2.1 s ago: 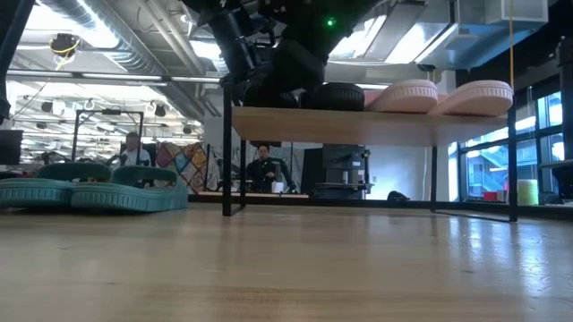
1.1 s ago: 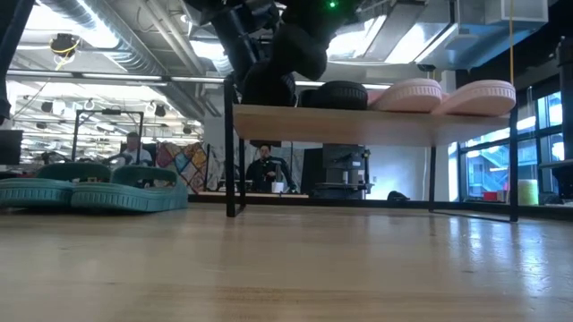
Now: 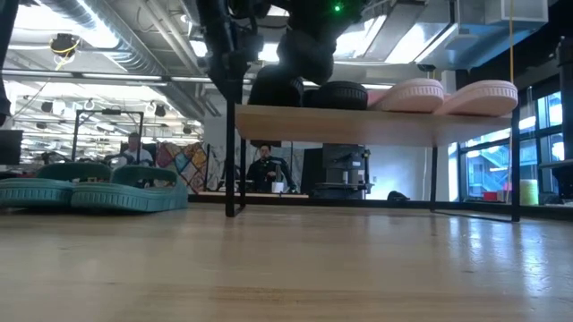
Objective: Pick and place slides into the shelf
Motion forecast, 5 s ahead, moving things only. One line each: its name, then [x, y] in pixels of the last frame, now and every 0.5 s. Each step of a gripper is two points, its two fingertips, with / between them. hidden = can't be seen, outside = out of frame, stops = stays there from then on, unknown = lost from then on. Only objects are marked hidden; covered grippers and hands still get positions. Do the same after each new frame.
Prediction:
wooden shelf with black frame: [370, 130] [372, 130] [376, 130] [380, 130] stops
robot's left gripper: [233, 102]/[239, 104] [240, 103]/[247, 105] [244, 110]/[251, 111] [249, 112]/[256, 113] [248, 112]/[255, 113] [241, 111]/[247, 113] [238, 96]/[245, 97] [241, 98]/[248, 97] [246, 97]/[252, 95] [245, 44]/[249, 35] [215, 35]/[217, 24]
robot's right gripper: [273, 82]/[274, 80] [270, 83]/[271, 80] [271, 83]/[272, 81] [270, 87]/[271, 85] [266, 90]/[270, 82] [278, 65]/[285, 46] [350, 32]/[355, 23] [407, 28]/[411, 19] [394, 23]/[384, 26] [426, 12]/[406, 18] outside

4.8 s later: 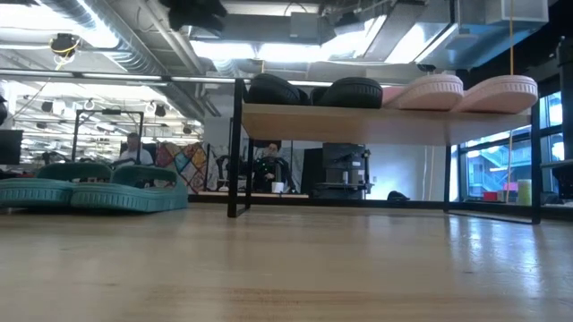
robot's left gripper: [225, 28]/[227, 16] [212, 50]/[215, 41] [215, 52]/[220, 43] [216, 51]/[220, 42] [216, 58]/[222, 51] [219, 61]/[224, 55] [218, 62]/[223, 56] [218, 63]/[223, 57] [216, 66]/[221, 59] stops
robot's right gripper: outside outside outside outside/[481, 5] outside/[475, 12] outside [424, 19]/[427, 26] [409, 35]/[416, 39] [426, 41]/[437, 44] [437, 55]/[447, 58] [437, 60]/[447, 64]

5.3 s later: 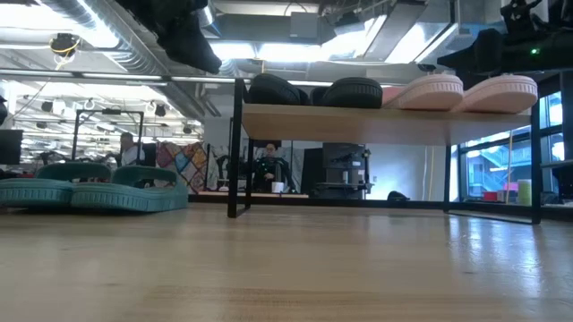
green slide sandal: [130, 191] [130, 191] [130, 191] [130, 191] [130, 191] [130, 191] [130, 191] [127, 189] [121, 148] [156, 70] [212, 39]
black slide sandal: [278, 94] [278, 94] [278, 94] [278, 94] [277, 95] [276, 96] [276, 98] [274, 98] [267, 101] stops
robot's left gripper: [219, 72]/[221, 66] [219, 73]/[222, 65] [213, 59]/[213, 63] [189, 69]/[190, 72] [185, 125]/[178, 137] [172, 160]/[160, 175] [157, 168]/[149, 181] [147, 175]/[146, 176] [143, 141]/[143, 141] [173, 68]/[173, 69] [246, 15]/[246, 15]
robot's right gripper: [437, 62]/[446, 66] [436, 68]/[445, 71] [436, 69]/[445, 72] [436, 69]/[445, 72] [436, 69]/[445, 72] [436, 70]/[445, 73] [436, 70]/[445, 73] [436, 70]/[445, 73] [436, 70]/[445, 73] [436, 73]/[445, 76] [436, 75]/[445, 78]

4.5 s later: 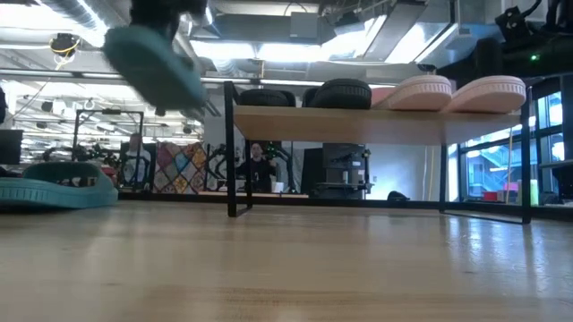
green slide sandal: [156, 70] [212, 39] [260, 33] [303, 43] [303, 70] [304, 97] [303, 149] [376, 204] [395, 212] stops
robot's left gripper: [173, 68]/[173, 69] [246, 15]/[246, 15] [292, 35]/[292, 35] [316, 33]/[316, 33] [322, 50]/[322, 50] [343, 101]/[343, 101] [347, 128]/[349, 131] [346, 127]/[351, 133] [318, 31]/[322, 24] outside [221, 15]/[226, 6]
robot's right gripper: [436, 73]/[445, 76] [436, 75]/[445, 78] [435, 76]/[445, 79] [435, 78]/[444, 82] [435, 83]/[444, 87] [436, 87]/[444, 90] [436, 89]/[444, 92] [436, 90]/[444, 93] [437, 84]/[445, 87] [448, 38]/[446, 50] outside/[449, 5]

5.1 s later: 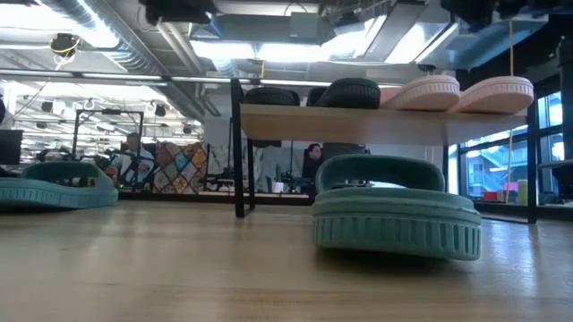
green slide sandal: [395, 210] [395, 210] [395, 210] [395, 210] [395, 210] [395, 210] [395, 209] [437, 192] [496, 201] [507, 209] [502, 208]
robot's left gripper: [213, 20]/[218, 10] [196, 57]/[202, 51] [190, 62]/[196, 57] [186, 76]/[191, 72] [188, 75]/[191, 72] [184, 82]/[186, 80] stops
robot's right gripper: outside/[441, 3] outside outside [401, 59]/[393, 74] [375, 158]/[386, 143] [380, 174]/[382, 155] [375, 186]/[372, 160] [387, 195]/[387, 190] [440, 163]/[440, 163] [476, 172]/[476, 171] [456, 173]/[456, 172]

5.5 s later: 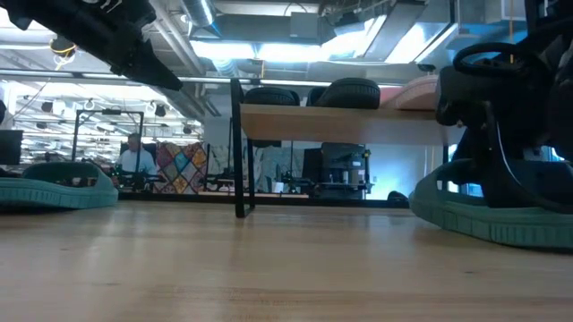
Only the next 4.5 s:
green slide sandal: [496, 207] [503, 207] [503, 206] [503, 206] [503, 206] [492, 204] [475, 201] [455, 200] [449, 200] [449, 200]
robot's right gripper: [454, 182]/[453, 166] [452, 182]/[449, 154] [471, 164]/[462, 137] [571, 81]/[523, 109] outside outside outside [527, 237]/[526, 208] [506, 221]/[507, 195] [516, 102]/[517, 95]

